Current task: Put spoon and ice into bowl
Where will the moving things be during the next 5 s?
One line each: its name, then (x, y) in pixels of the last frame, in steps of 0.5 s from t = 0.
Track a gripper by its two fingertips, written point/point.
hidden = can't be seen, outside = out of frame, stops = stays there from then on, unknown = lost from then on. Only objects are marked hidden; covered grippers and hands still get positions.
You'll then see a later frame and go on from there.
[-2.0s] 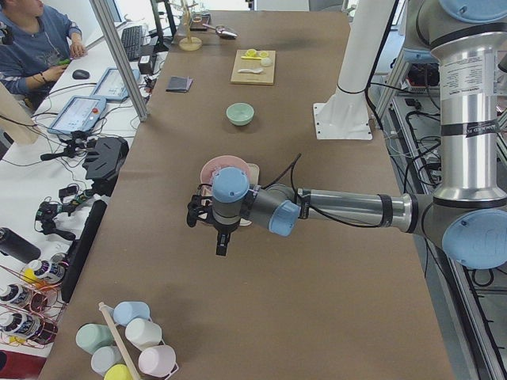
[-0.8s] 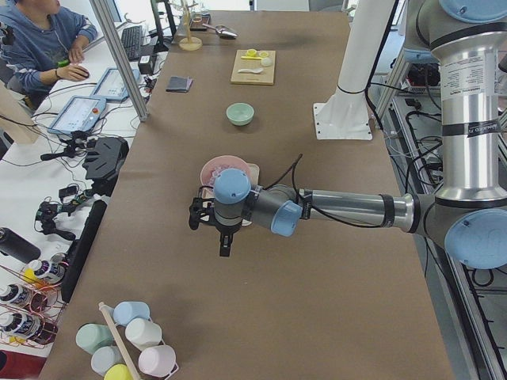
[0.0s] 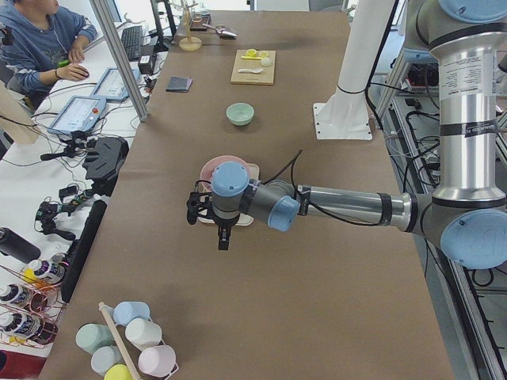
white spoon: (250, 71) (250, 71) (250, 71) (250, 71) (250, 71) (250, 72) (250, 72) (247, 73) (243, 77) (235, 89) hidden
robot's left gripper: (223, 245)/(226, 219) (216, 221)/(215, 196) (212, 199)/(209, 176) (212, 186)/(209, 165) (213, 180)/(209, 160) (213, 180)/(209, 160) (213, 179)/(209, 159) (214, 179)/(210, 159) (217, 178)/(212, 161) (220, 179)/(216, 165) (224, 179)/(219, 167)
robot's right gripper: (249, 2)/outside (245, 19)/(244, 13) (246, 40)/(245, 33) (248, 62)/(248, 55) (248, 72)/(248, 65) (247, 74)/(247, 68) (246, 73)/(246, 71) (246, 72)/(246, 70) (237, 76)/(238, 75) (229, 88)/(231, 87) (225, 96)/(227, 95)

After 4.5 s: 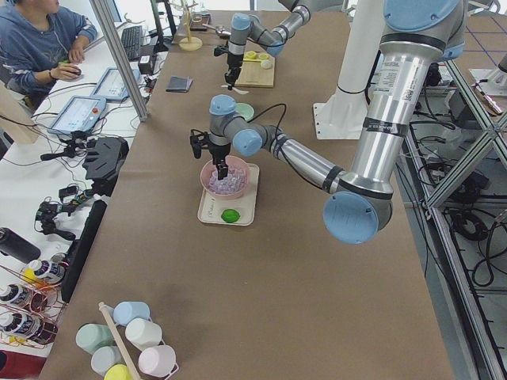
white spoon: (235, 89) hidden hidden hidden hidden hidden hidden hidden (234, 112) stops
clear ice cube: (220, 182) (220, 182) (220, 182) (220, 182) (220, 182) (220, 182) (223, 171) (230, 144) (237, 118) (240, 107) (240, 108)
robot's left gripper: (220, 179)/(216, 165) (224, 179)/(219, 167) (224, 182)/(220, 170) (223, 185)/(219, 174) (223, 186)/(219, 176) (221, 188)/(218, 180) (219, 177)/(217, 173) (219, 146)/(217, 141) (233, 115)/(232, 111) (241, 106)/(240, 100) (239, 107)/(237, 93)
robot's right gripper: (230, 88)/(231, 87) (225, 96)/(227, 95) (225, 100)/(227, 99) (222, 101)/(229, 99) (220, 94)/(231, 90) (222, 84)/(232, 81) (224, 79)/(233, 75) (227, 66)/(235, 62) (233, 50)/(238, 44) (235, 40)/(238, 33) (235, 37)/(239, 30)

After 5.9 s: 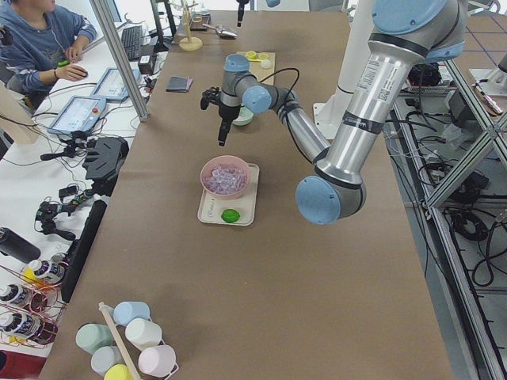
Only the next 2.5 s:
robot's left gripper: (222, 145)/(227, 131) (212, 190)/(223, 174) (225, 235)/(237, 213) (230, 243)/(240, 219) stops
robot's right gripper: (239, 24)/(240, 17) (240, 16)/(240, 9) (241, 9)/(241, 2) stops

